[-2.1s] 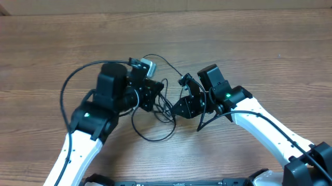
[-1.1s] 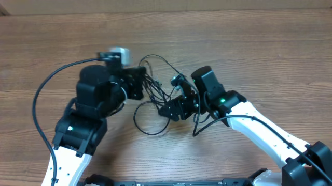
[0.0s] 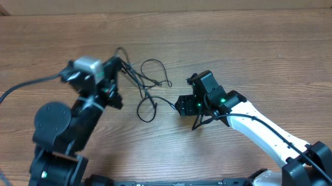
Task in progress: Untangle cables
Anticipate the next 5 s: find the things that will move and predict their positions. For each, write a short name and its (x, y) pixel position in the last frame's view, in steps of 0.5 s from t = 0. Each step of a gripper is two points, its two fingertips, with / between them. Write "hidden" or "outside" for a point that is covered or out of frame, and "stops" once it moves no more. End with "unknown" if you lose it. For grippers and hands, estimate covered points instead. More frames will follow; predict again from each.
thin black USB cable: (146, 75) (150, 83) (154, 90) (155, 93) stops
black cable with silver plugs: (144, 93) (144, 100) (144, 107) stops
black cable with black plugs: (135, 80) (136, 93) (137, 107) (138, 113) stops
robot's left gripper: (115, 58)/(115, 58) (140, 70)/(141, 71) (136, 85)/(141, 85) (143, 105)/(151, 105) (144, 108)/(153, 108) (130, 114)/(142, 112) (131, 113)/(144, 110) (130, 113)/(146, 109) (130, 115)/(146, 111) (130, 115)/(145, 111) (135, 111)/(140, 110)
robot's right gripper: (177, 107)/(193, 105) (172, 105)/(191, 103) (180, 100)/(198, 101) (191, 101)/(213, 105) stops

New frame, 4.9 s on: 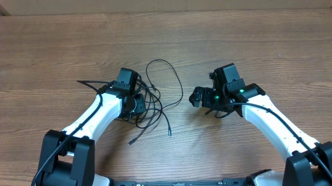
thin black USB cable: (155, 93) (155, 91) (146, 58) (135, 36) (122, 41) (135, 53) (112, 75) (104, 78) (99, 80) (100, 81) (101, 83)
black cable with silver plugs: (144, 108) (144, 108) (142, 98) (142, 91) (146, 91) stops
black cable with black plugs: (138, 112) (138, 110) (135, 94) (131, 89) (141, 93) (144, 95) stops
robot's left gripper: (135, 111)/(140, 110) (136, 113)/(136, 113) (135, 35)/(135, 35) outside outside (85, 20)/(85, 20) (54, 53)/(54, 53) (38, 71)/(38, 71) (47, 71)/(47, 71) (59, 83)/(59, 82) (54, 91)/(71, 77)

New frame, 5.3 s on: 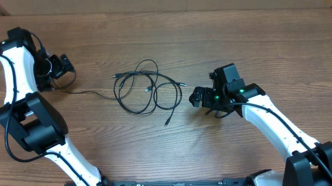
thin black USB cable: (101, 84) (101, 83) (101, 83) (101, 83) (101, 82) (100, 75) (98, 71) (94, 72) (75, 80) (75, 78) (74, 75)
black cable with silver plugs: (148, 92) (148, 92) (148, 92) (148, 92) (148, 92) (140, 80) (133, 73) (131, 75) stops
black cable with black plugs: (144, 95) (144, 95) (144, 95) (144, 95) (144, 95) (136, 84) (130, 78) (129, 82) stops
robot's left gripper: (56, 87)/(75, 72) (100, 68)/(120, 61) (136, 65)/(155, 68) (133, 66)/(152, 71) (142, 74)/(142, 74) (126, 44)/(126, 44) (144, 56)/(144, 56) (128, 45)/(128, 45) (58, 58)/(58, 58) (60, 83)/(69, 77) (73, 93)/(74, 93)

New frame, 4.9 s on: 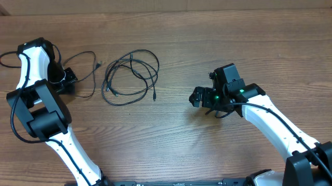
thin black USB cable: (75, 76) (71, 72) stops
black cable with silver plugs: (131, 75) (131, 75) (131, 75) (131, 75) (131, 75) (131, 75) (131, 76) (139, 82) (152, 91) stops
black cable with black plugs: (129, 82) (129, 82) (129, 82) (129, 82) (129, 82) (129, 82) (130, 82) (139, 89) (153, 100) (155, 101) (155, 101)
robot's left gripper: (75, 94)/(75, 94) (49, 76)/(50, 75) (50, 78)/(64, 60) (70, 72)/(92, 61) (111, 75)/(134, 71) (137, 79)/(160, 79) (137, 91)/(159, 90) (155, 99)/(177, 101) (177, 103)/(197, 107) (168, 97)/(191, 101) (139, 93)/(164, 94)
robot's right gripper: (191, 100)/(213, 104) (191, 100)/(213, 104) (191, 100)/(213, 104) (191, 100)/(213, 104) (191, 100)/(213, 104) (191, 100)/(213, 104) (191, 100)/(213, 104) (191, 100)/(213, 104) (197, 103)/(219, 107) (194, 101)/(215, 105) (193, 101)/(214, 105)

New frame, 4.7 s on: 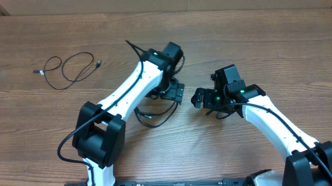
robot's left gripper: (153, 97)/(177, 100) (137, 91)/(162, 93) (137, 91)/(161, 93) (137, 91)/(161, 93) (137, 91)/(161, 93) (137, 91)/(161, 93) (137, 91)/(161, 93) (137, 91)/(161, 93) (137, 90)/(162, 91) (136, 85)/(139, 85) (129, 96)/(140, 94)
robot's right gripper: (193, 101)/(214, 105) (193, 101)/(214, 105) (190, 93)/(211, 96) (190, 95)/(211, 99) (192, 92)/(213, 96) (194, 97)/(214, 101) stops

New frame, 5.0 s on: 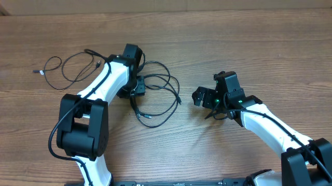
black cable with silver plugs: (154, 92) (163, 95) (175, 106) (182, 113) (182, 113) (182, 113) (181, 114) (178, 116) (174, 119) stops
black cable with black plugs: (155, 101) (164, 106) (176, 119) (183, 127) (183, 127) (182, 127) (182, 128) (181, 129) (179, 131) (177, 134) (177, 134)
robot's left gripper: (129, 96)/(140, 94) (144, 105)/(145, 105) (161, 119)/(163, 119) (154, 115)/(164, 117) (157, 113)/(172, 114) (158, 109)/(171, 109) (156, 115)/(170, 115) (159, 109)/(172, 109) (158, 107)/(173, 108) (158, 106)/(173, 106) (156, 114)/(172, 116)
robot's right gripper: (194, 97)/(215, 101) (196, 97)/(213, 101) (196, 98)/(214, 103) (201, 101)/(210, 103) (205, 97)/(206, 98) (203, 104)/(203, 104) (206, 91)/(206, 91) (198, 101)/(200, 102) (197, 118)/(198, 119) (193, 111)/(193, 111) (190, 86)/(190, 86)

